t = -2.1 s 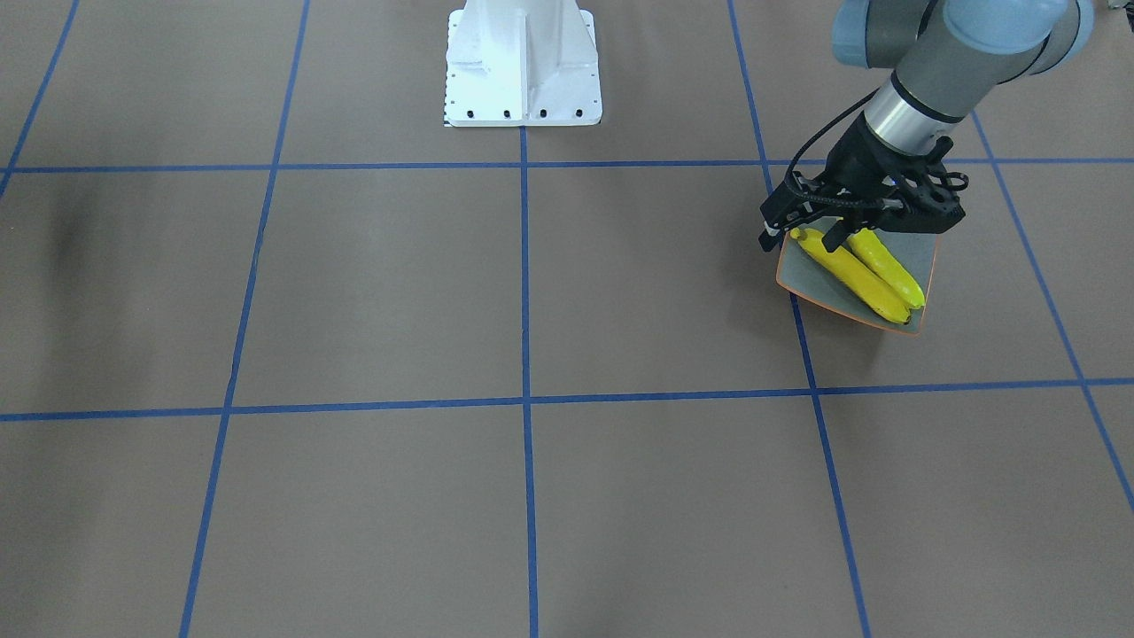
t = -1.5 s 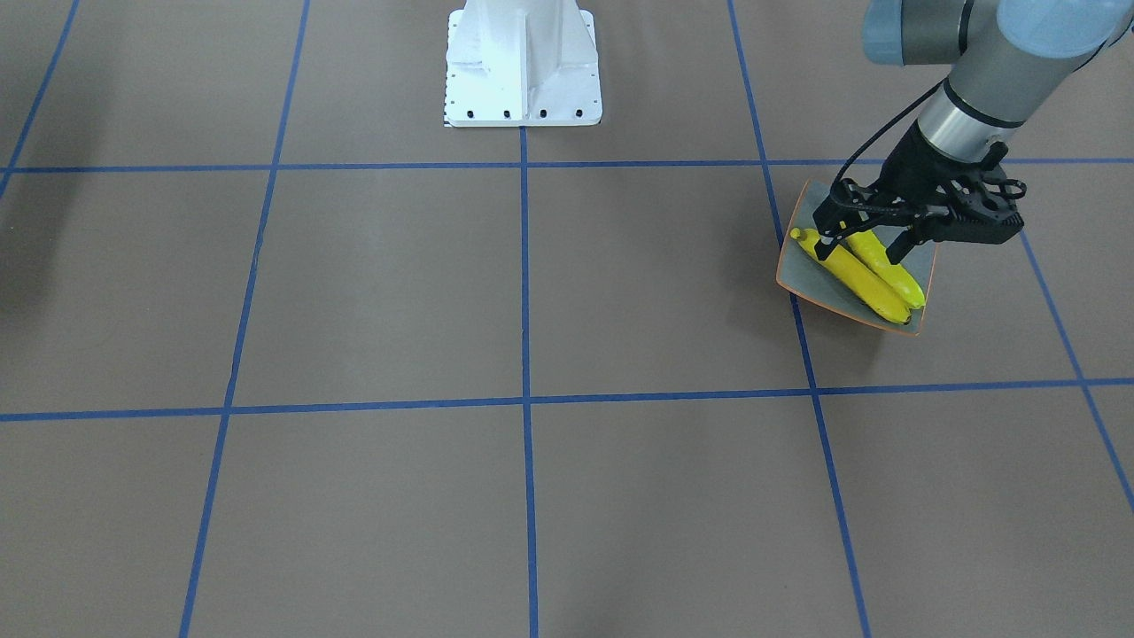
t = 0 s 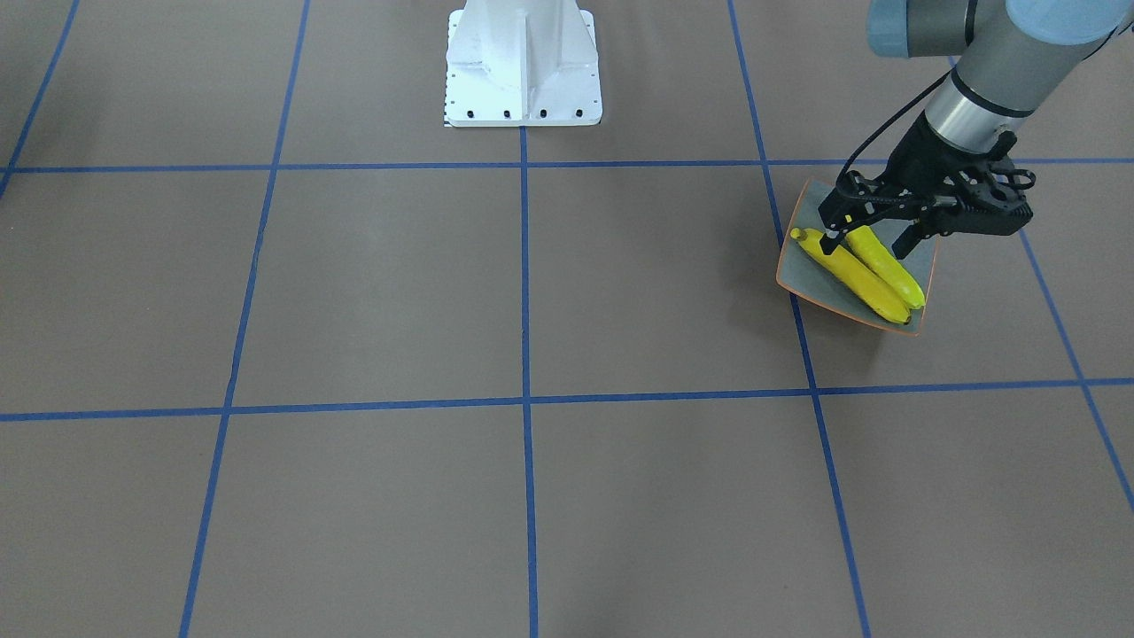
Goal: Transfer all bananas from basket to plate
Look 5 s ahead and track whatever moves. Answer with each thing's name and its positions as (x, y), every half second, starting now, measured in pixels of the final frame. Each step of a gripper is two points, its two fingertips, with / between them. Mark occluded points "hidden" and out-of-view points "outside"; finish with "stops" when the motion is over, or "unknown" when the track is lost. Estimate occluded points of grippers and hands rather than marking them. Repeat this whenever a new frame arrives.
long yellow banana: hidden hidden hidden hidden hidden hidden hidden (151, 392) (199, 375) (292, 343) (385, 311)
robot's left gripper: (893, 256)/(826, 251) (892, 254)/(825, 249) (892, 254)/(825, 248) (892, 252)/(824, 246) (888, 247)/(821, 240) (880, 249)/(814, 242) (855, 273)/(787, 264) (822, 314)/(758, 298) (764, 330)/(705, 302) (650, 291)/(592, 255) (568, 254)/(514, 208)
robot's right gripper: outside outside outside outside outside outside outside (106, 394)/(76, 389) (308, 340)/(276, 341) (418, 298)/(385, 300) (460, 279)/(427, 281)

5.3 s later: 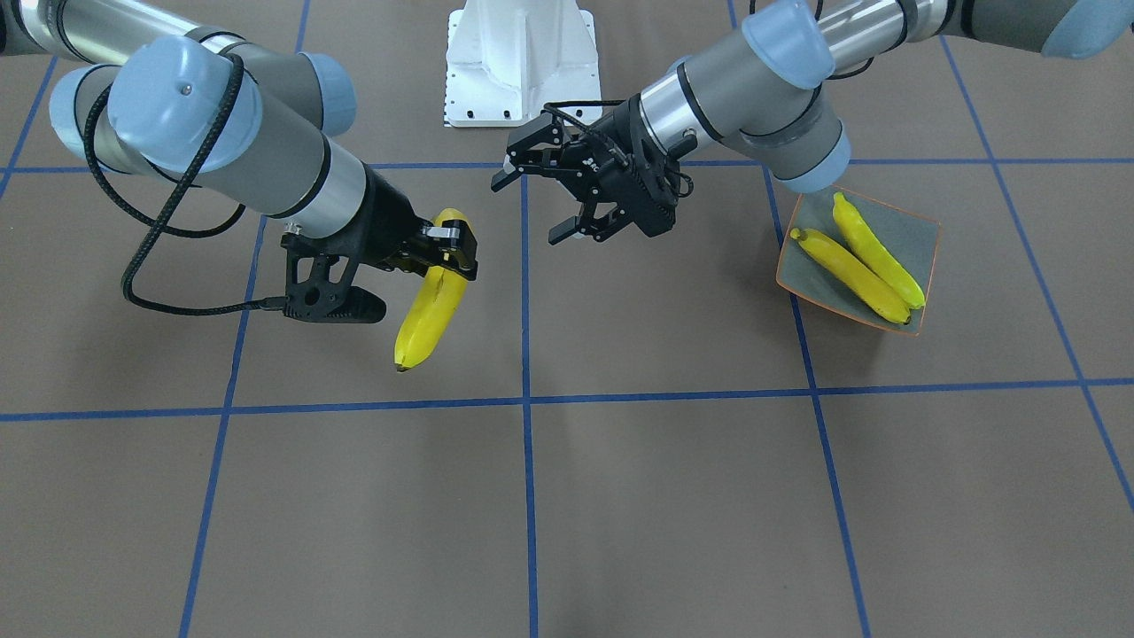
long yellow banana: (434, 294) (449, 288) (463, 282) (467, 280) (470, 278) (502, 277) (599, 278) (717, 270) (843, 250) (880, 245) (903, 242)
robot's left gripper: (548, 239)/(495, 190) (512, 228)/(460, 178) (506, 232)/(455, 184) (501, 234)/(454, 190) (487, 229)/(461, 205) (490, 227)/(466, 205) (593, 233)/(572, 215) (748, 225)/(730, 214) (834, 211)/(820, 209) (877, 210)/(867, 213) (870, 210)/(861, 214)
robot's right gripper: (473, 273)/(440, 275) (491, 267)/(458, 268) (501, 261)/(468, 262) (505, 255)/(472, 256) (507, 253)/(473, 254) (502, 235)/(439, 242) (441, 255)/(375, 259) (413, 284)/(348, 282) (404, 295)/(339, 292) stops

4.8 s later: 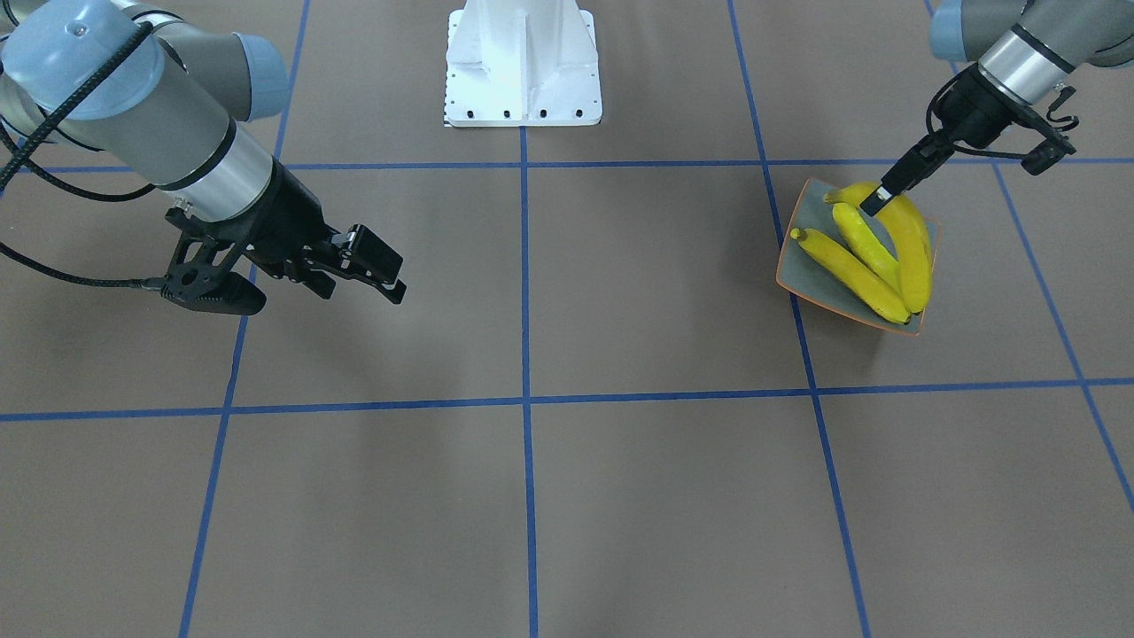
robot's left gripper: (874, 209)/(866, 213) (863, 213)/(854, 218) (860, 213)/(850, 218) (870, 205)/(849, 215) (867, 205)/(844, 215) (896, 225)/(862, 225) (982, 254)/(927, 249) (995, 264)/(935, 257) (991, 263)/(932, 256) stops
robot's right gripper: (399, 298)/(334, 294) (397, 297)/(333, 293) (397, 294)/(333, 291) (398, 288)/(333, 285) (386, 284)/(321, 282) (257, 327)/(193, 319) (39, 341)/outside outside outside outside outside

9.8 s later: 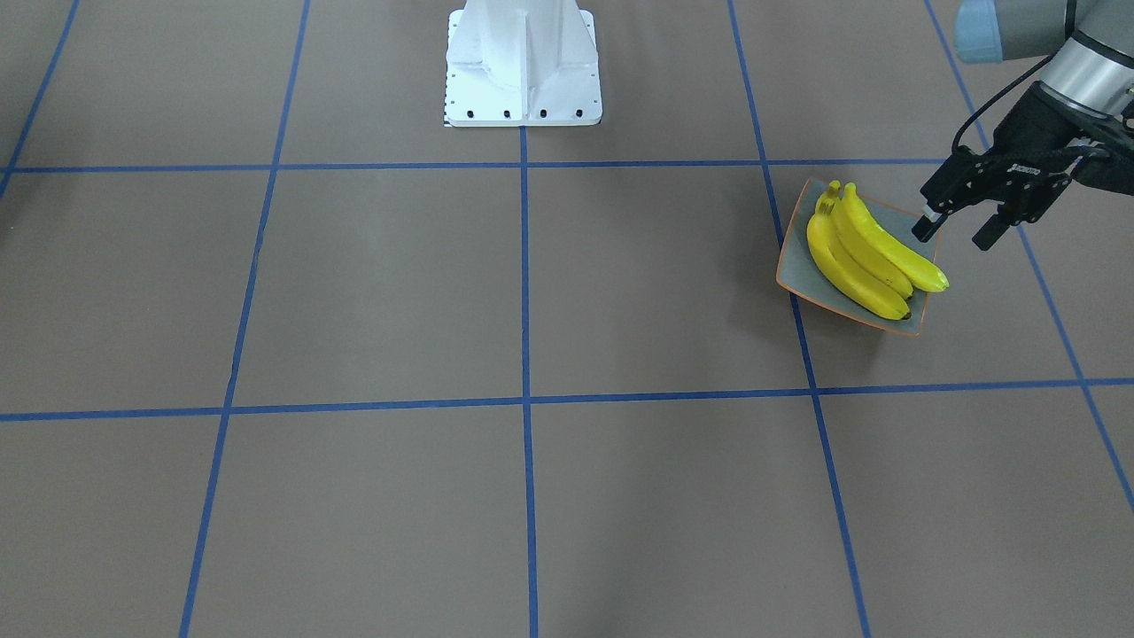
curved yellow banana: hidden hidden hidden hidden hidden (7, 368) (137, 352) (266, 336) (348, 331) (419, 327) (454, 326)
robot's left gripper: (976, 248)/(919, 240) (974, 249)/(918, 241) (973, 249)/(918, 242) (969, 252)/(913, 245) (939, 300)/(882, 293) (821, 332)/(764, 325) (732, 340)/(675, 326) (672, 337)/(615, 320) (636, 334)/(575, 316) (603, 329)/(538, 311) (589, 324)/(524, 305)
robot's right gripper: outside outside outside outside outside (12, 389)/outside (183, 351)/(159, 348) (295, 336)/(272, 332) (377, 331)/(352, 325) (452, 327)/(428, 318) (486, 331)/(463, 319)

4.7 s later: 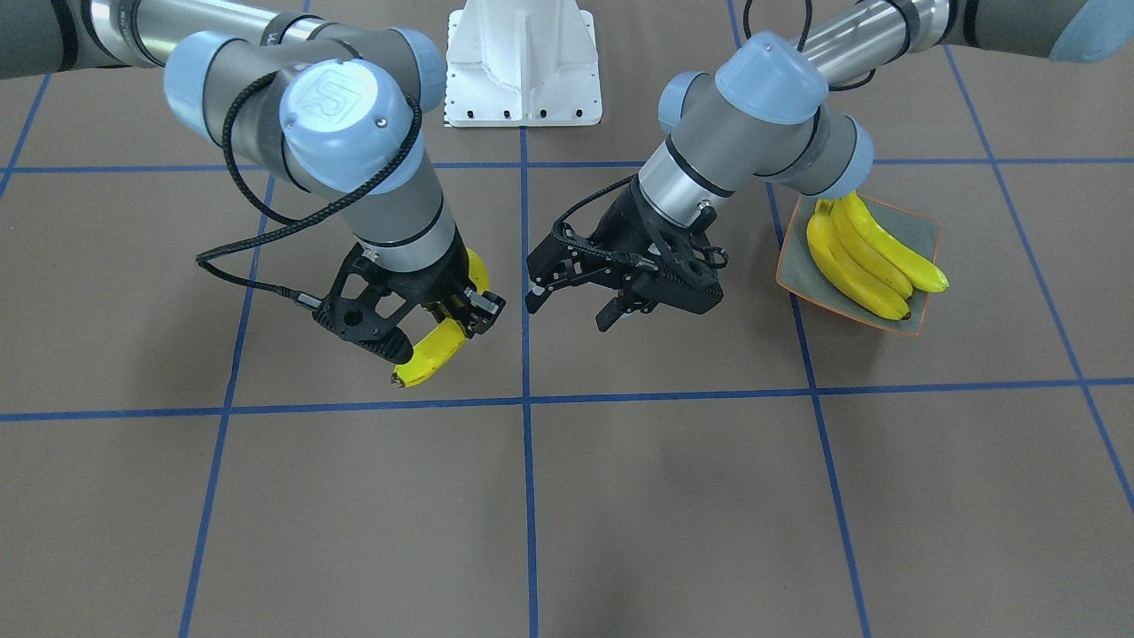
curved yellow banana: (448, 326) (458, 326) (467, 326) (475, 323) (479, 317) (480, 311) (482, 305) (482, 300) (483, 297) (485, 295) (572, 287)
robot's left gripper: (595, 327)/(530, 309) (586, 320)/(520, 301) (570, 295)/(505, 274) (547, 274)/(483, 253) (541, 269)/(477, 248) (533, 270)/(478, 251) (526, 269)/(481, 254) (522, 268)/(482, 254) (515, 265)/(485, 255) (519, 265)/(490, 255) (590, 259)/(562, 251)
robot's right gripper: (474, 331)/(451, 320) (487, 332)/(464, 320) (486, 334)/(464, 321) (492, 332)/(470, 318) (500, 325)/(477, 313) (502, 320)/(480, 308) (501, 315)/(478, 302) (501, 312)/(478, 300) (500, 296)/(472, 283) (487, 285)/(420, 256) (372, 309)/(307, 279)

